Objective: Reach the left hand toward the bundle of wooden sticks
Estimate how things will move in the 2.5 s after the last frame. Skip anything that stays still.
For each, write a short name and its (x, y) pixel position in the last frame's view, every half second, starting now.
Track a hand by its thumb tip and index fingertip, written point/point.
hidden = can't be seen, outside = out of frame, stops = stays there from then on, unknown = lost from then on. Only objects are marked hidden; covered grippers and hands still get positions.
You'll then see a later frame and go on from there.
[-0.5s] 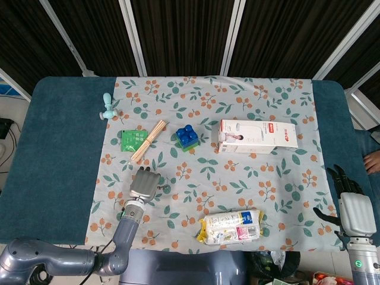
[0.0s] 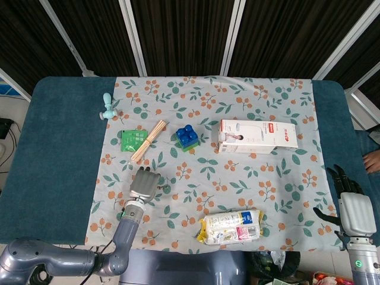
small metal tool: (160, 188) (160, 187) (159, 187) (160, 185) (159, 174) (160, 161)
left robot hand: (156, 187)/(158, 178) (156, 186)/(158, 178) (156, 186)/(158, 177) (156, 184)/(159, 176) (155, 175)/(157, 166) (156, 162)/(158, 153)

